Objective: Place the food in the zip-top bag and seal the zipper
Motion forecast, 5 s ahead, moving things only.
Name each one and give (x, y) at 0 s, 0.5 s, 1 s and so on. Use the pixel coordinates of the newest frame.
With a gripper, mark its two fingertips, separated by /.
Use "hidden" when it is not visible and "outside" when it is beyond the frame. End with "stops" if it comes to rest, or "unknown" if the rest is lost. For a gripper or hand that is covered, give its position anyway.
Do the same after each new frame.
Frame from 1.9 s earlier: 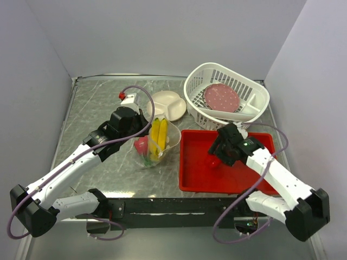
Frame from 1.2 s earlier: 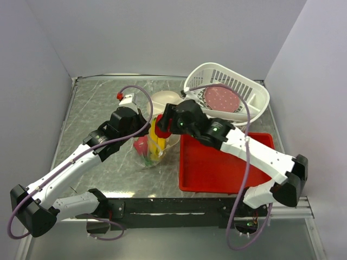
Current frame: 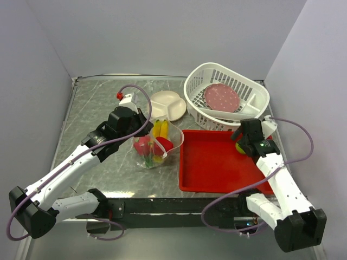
clear zip-top bag: (157, 143) (157, 144) (157, 144) (157, 144) (157, 144) (157, 144) (157, 144) (157, 144) (157, 144) (156, 144) (167, 132)
red bell pepper: (163, 146) (164, 147) (164, 147) (164, 147) (164, 147) (164, 147) (164, 147) (164, 147) (164, 147) (163, 146) (161, 137)
green apple: (242, 147) (242, 146) (243, 147) (242, 148) (210, 143) (171, 128) (166, 130) (167, 131) (168, 132) (168, 132) (158, 123)
yellow bananas: (160, 139) (160, 140) (160, 140) (160, 140) (160, 140) (159, 140) (159, 140) (159, 140) (159, 140) (159, 139) (173, 133)
pink-red fruit with green leaves: (143, 147) (143, 148) (143, 148) (143, 148) (143, 148) (143, 148) (143, 148) (143, 148) (143, 148) (142, 147) (169, 142)
robot's left gripper: (152, 124)/(152, 124) (153, 126)/(154, 126) (153, 126)/(153, 126) (153, 126)/(153, 126) (153, 126)/(153, 126) (152, 125)/(152, 125) (152, 125)/(153, 125) (153, 125)/(153, 125) (152, 124)/(153, 124) (152, 124)/(152, 124) (143, 122)/(144, 122)
robot's right gripper: (237, 137)/(252, 150) (241, 135)/(253, 149) (243, 138)/(253, 152) (243, 142)/(252, 155) (204, 134)/(217, 141) (164, 122)/(180, 126) (158, 125)/(174, 128) (160, 126)/(178, 128) (183, 135)/(192, 137) (180, 138)/(180, 138) (169, 118)/(169, 118)

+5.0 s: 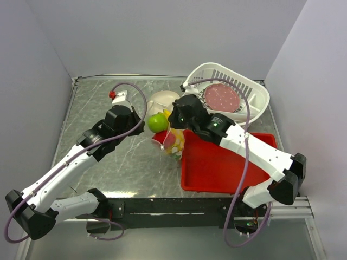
clear zip-top bag: (168, 132) (159, 133) (158, 133) (158, 133) (158, 133) (158, 133) (158, 134) (160, 135) (162, 136) (166, 137) (168, 138)
green apple: (158, 123) (156, 126) (157, 126) (158, 126) (155, 127) (154, 127) (155, 127) (159, 128) (164, 130) (170, 132) (174, 134)
yellow bananas: (173, 133) (165, 135) (164, 136) (165, 136) (165, 136) (165, 136) (166, 137) (168, 138) (170, 140) (172, 141) (174, 142)
pink-red fruit with green leaves: (170, 142) (154, 144) (150, 144) (151, 143) (151, 144) (151, 144) (151, 144) (151, 141) (152, 140) (154, 139) (155, 139)
robot's left gripper: (144, 122)/(144, 122) (144, 119)/(147, 118) (139, 124)/(146, 125) (152, 156)/(156, 157) (157, 157)/(162, 158) (158, 153)/(163, 154) (161, 152)/(161, 152) (165, 154)/(165, 154) (168, 154)/(168, 154) (170, 153)/(170, 153) (173, 154)/(173, 154)
robot's right gripper: (169, 118)/(169, 118) (167, 126)/(167, 126) (168, 125)/(168, 125) (167, 125)/(167, 125) (166, 125)/(166, 125) (166, 126)/(166, 126) (166, 126)/(166, 126) (167, 127)/(170, 128) (174, 134)/(185, 138) (176, 142)/(186, 147) (169, 145)/(177, 150)

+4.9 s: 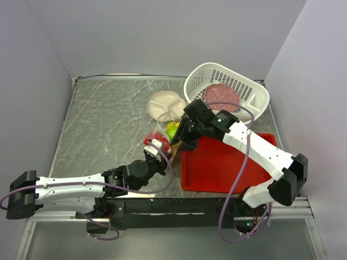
red bell pepper: (163, 142) (163, 142) (163, 142) (163, 142) (164, 142) (165, 143) (167, 132) (164, 129) (159, 133) (159, 136) (158, 138)
green apple: (174, 134) (175, 134) (175, 134) (176, 134) (177, 134) (176, 135) (175, 121) (171, 115) (166, 118) hidden hidden
robot's left gripper: (172, 154)/(172, 154) (173, 154)/(173, 154) (174, 153)/(174, 153) (172, 154)/(172, 154) (171, 154)/(171, 154) (166, 152)/(166, 152) (146, 148)/(146, 148) (129, 145)/(133, 145) (146, 133)/(155, 135) (155, 136)/(163, 139) (159, 133)/(161, 133)
robot's right gripper: (170, 144)/(178, 149) (169, 145)/(175, 149) (171, 149)/(172, 149) (170, 149)/(170, 149) (172, 146)/(172, 146) (174, 141)/(174, 141) (168, 128)/(168, 128) (176, 115)/(176, 115) (160, 128)/(160, 128) stops

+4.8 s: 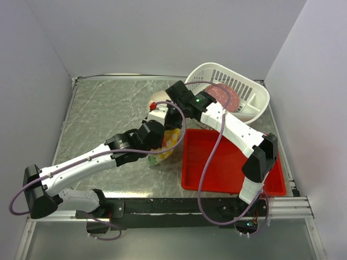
clear zip-top bag: (164, 140) (163, 140) (162, 140) (162, 141) (162, 141) (163, 142) (163, 142) (164, 142) (164, 143) (163, 144) (160, 146)
red bell pepper: (159, 138) (157, 140) (156, 140) (155, 141) (154, 141) (155, 142) (155, 142) (155, 142) (157, 143) (156, 144) (151, 146)
green apple: hidden (165, 126) (164, 127) (162, 128) (161, 129) (163, 133) (163, 133) (163, 133) (163, 132) (162, 132) (157, 133)
yellow bananas: (170, 142) (169, 142) (168, 142) (168, 142) (168, 143) (169, 145) (169, 145) (169, 145) (170, 146) (169, 147) (166, 149)
robot's left gripper: (156, 132)/(161, 134) (159, 134)/(159, 134) (156, 135)/(156, 135) (157, 135)/(157, 135) (157, 135)/(157, 135) (159, 136)/(159, 136) (160, 136)/(160, 136) (160, 135)/(160, 135) (162, 136)/(162, 136) (161, 136)/(161, 136) (150, 141)/(150, 141)
robot's right gripper: (160, 129)/(160, 129) (161, 124)/(168, 126) (169, 113)/(174, 115) (166, 128)/(172, 128) (167, 120)/(172, 121) (159, 129)/(165, 131) (159, 129)/(165, 132) (160, 128)/(166, 131) (159, 130)/(163, 133) (163, 130)/(163, 130) (167, 117)/(167, 117)

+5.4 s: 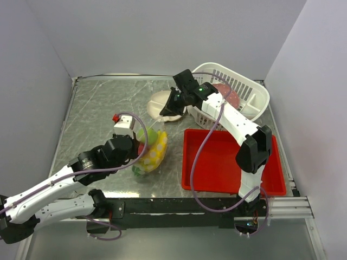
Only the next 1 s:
clear zip-top bag: (150, 147) (150, 149) (155, 152)
red bell pepper: (140, 148) (143, 150) (154, 157)
green apple: (147, 136) (147, 138) (159, 142)
yellow bananas: (155, 152) (156, 151) (162, 156)
robot's left gripper: (139, 142)/(139, 142) (141, 138)/(141, 138) (143, 134)/(162, 135)
robot's right gripper: (162, 114)/(162, 114) (151, 107)/(161, 110) (172, 115)/(190, 115)

